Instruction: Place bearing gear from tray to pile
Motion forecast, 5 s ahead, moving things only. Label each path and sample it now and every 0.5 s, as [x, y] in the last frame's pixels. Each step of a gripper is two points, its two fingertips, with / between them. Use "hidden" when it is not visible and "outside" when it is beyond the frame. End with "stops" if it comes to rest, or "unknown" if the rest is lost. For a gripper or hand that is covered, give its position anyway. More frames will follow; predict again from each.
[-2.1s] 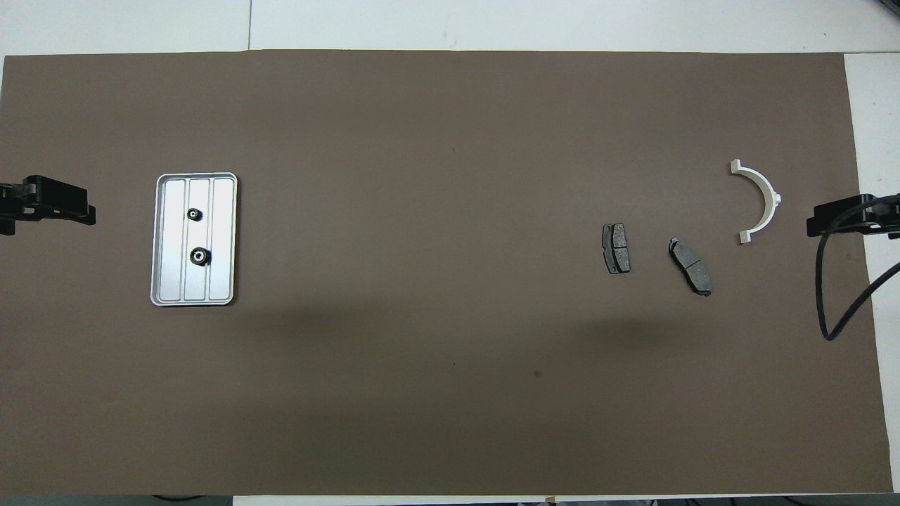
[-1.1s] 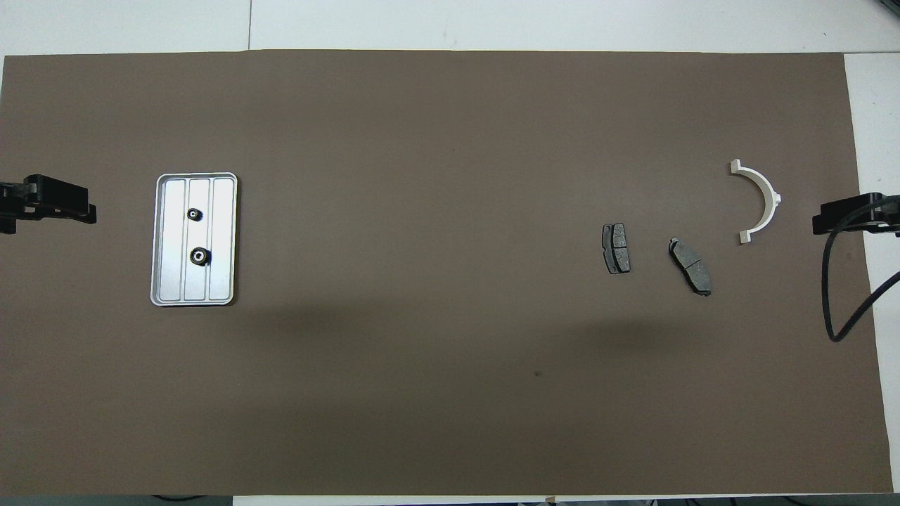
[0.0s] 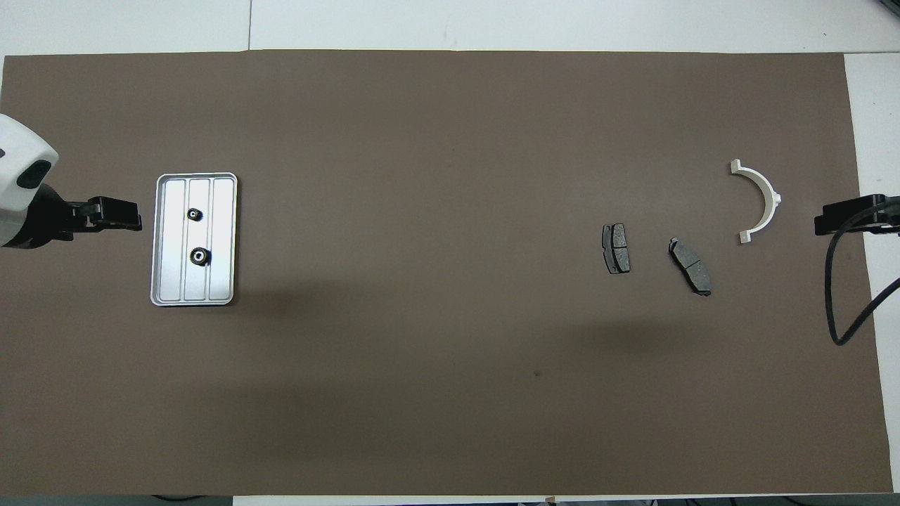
large black bearing gear: [200, 256] [200, 256] [200, 256] [200, 256] [200, 255] [198, 247] [243, 232] [349, 211] hidden hidden hidden
robot's left gripper: [150, 227]/[89, 237] [187, 239]/[134, 249] [200, 244]/[163, 253] [205, 247]/[170, 255] [206, 248]/[177, 255] [201, 248]/[183, 252] [239, 196]/[220, 204] [380, 204]/[364, 215] [451, 206]/[436, 216] stops
robot's right gripper: outside/[823, 224] outside/[829, 226] outside/[828, 225] outside/[826, 226] outside/[825, 226] outside/[827, 226] outside/[826, 226] [885, 199]/[810, 201] [758, 160]/[696, 169] [604, 175]/[547, 186] [601, 176]/[545, 186]

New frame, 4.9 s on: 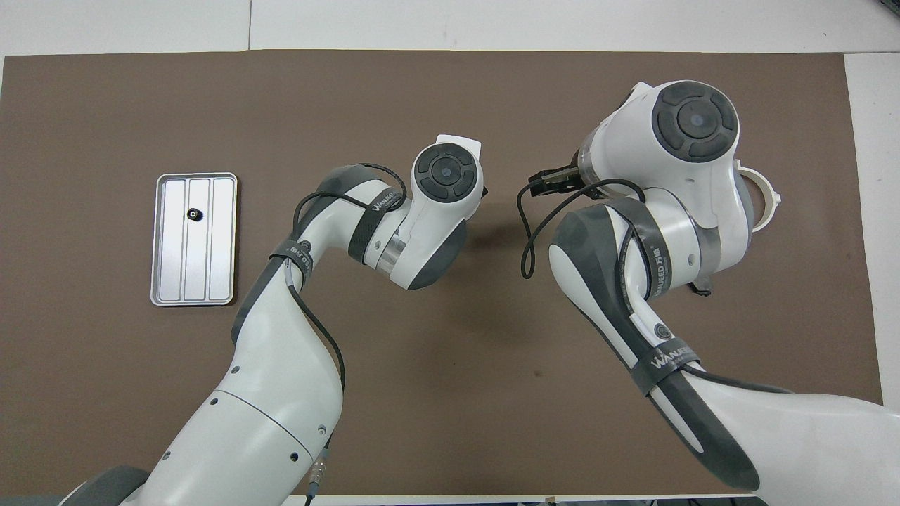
small black bearing gear: [194, 214] [194, 214] hidden [194, 214] [194, 214] [194, 214] [194, 214] [194, 214] [194, 214] [205, 212] [235, 209]
robot's left gripper: [454, 208]/[440, 218] [453, 192]/[418, 218] [363, 160]/[316, 189] [215, 187]/[159, 199] [182, 201]/[139, 208] [203, 206]/[170, 213] [202, 205]/[172, 212] [197, 208]/[181, 212] [194, 209]/[182, 211] [214, 203]/[202, 207] [239, 204]/[226, 208]
robot's right gripper: [601, 175]/[546, 186] [601, 176]/[546, 187] [589, 182]/[534, 191] [519, 211]/[465, 224] [484, 204]/[435, 215] [491, 208]/[442, 219] [487, 212]/[438, 224] [477, 205]/[429, 217] [471, 207]/[424, 219] [471, 210]/[425, 222] [462, 214]/[432, 222]

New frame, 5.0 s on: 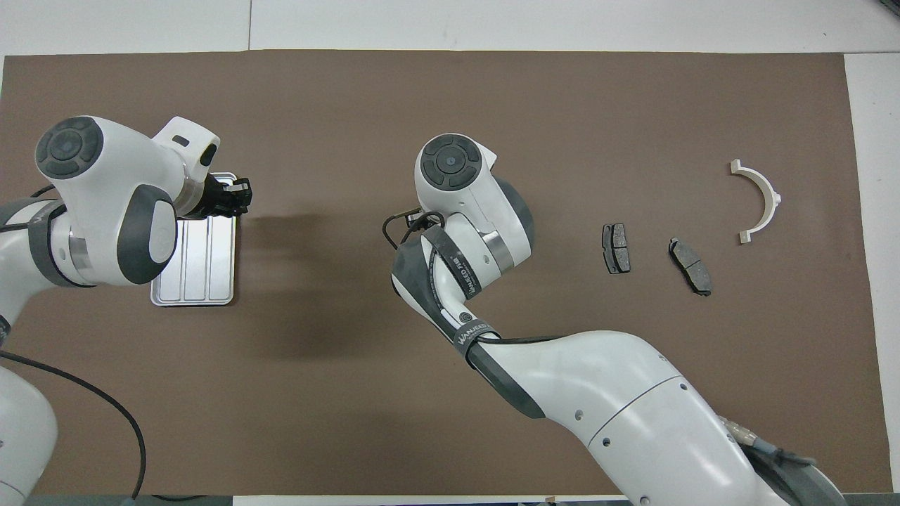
small black bearing gear: [235, 209] [248, 212] [333, 208] hidden hidden hidden hidden hidden [458, 228] stops
robot's left gripper: [239, 204]/[226, 208] [254, 206]/[242, 210] [330, 200]/[318, 207] [440, 205]/[428, 211] [466, 210]/[456, 217] [463, 217]/[452, 224] [460, 220]/[450, 227] [464, 217]/[443, 231] [423, 159]/[381, 196] [222, 140]/[165, 181] [40, 186]/outside
robot's right gripper: [462, 214]/[432, 222] [454, 215]/[437, 219] [605, 148]/[586, 155] [689, 143]/[672, 152] [677, 167]/[662, 175] [717, 175]/[703, 183] [712, 185]/[698, 194] [713, 187]/[693, 198] [706, 152]/[656, 172] [553, 192]/[495, 202] [483, 212]/[430, 220]

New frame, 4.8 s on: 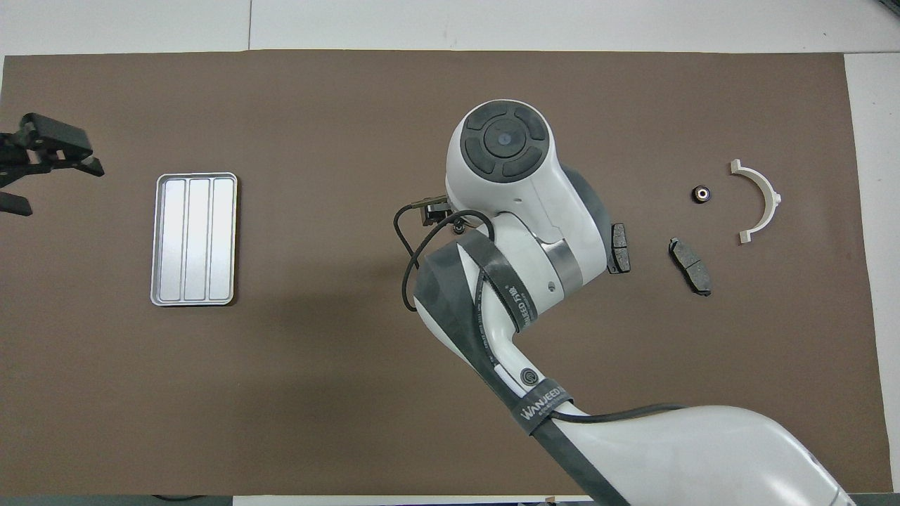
robot's left gripper: [83, 170]/[14, 207] [41, 205]/outside [53, 210]/outside [66, 215]/outside [76, 217]/outside [87, 219]/[6, 226] stops
robot's right gripper: [501, 209]/[445, 218] [478, 212]/[428, 220] [482, 218]/[435, 225] [479, 222]/[440, 228] [477, 223]/[443, 229] [466, 227]/[455, 228] [537, 182]/[524, 184] [653, 147]/[640, 152] [669, 166]/[658, 172] [672, 188]/[661, 194] [669, 202]/[658, 208]

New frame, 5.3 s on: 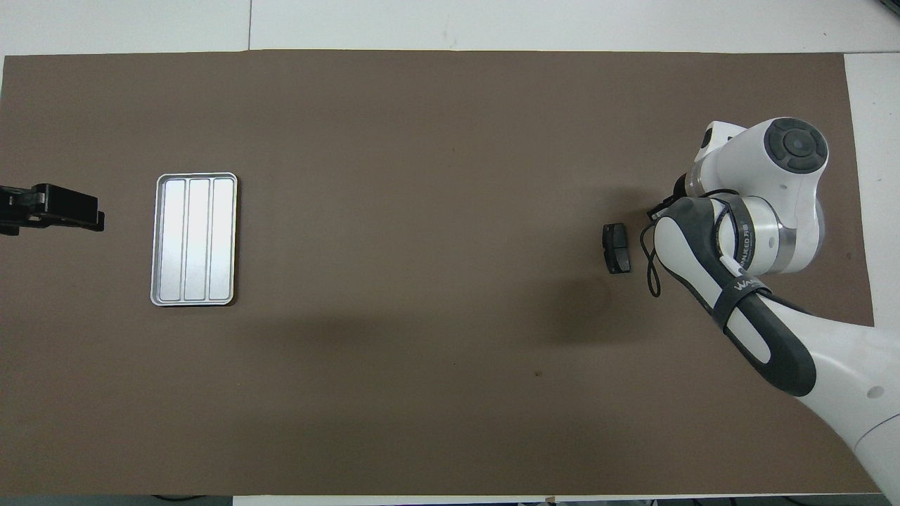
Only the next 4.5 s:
robot's right gripper: [668, 206]/[657, 212] [666, 206]/[656, 211] [686, 186]/[653, 201] [777, 129]/[713, 152] [892, 205]/[806, 216] outside/[826, 221] [895, 259]/[812, 268] outside/[820, 268] [881, 262]/[803, 268] [875, 263]/[798, 270]

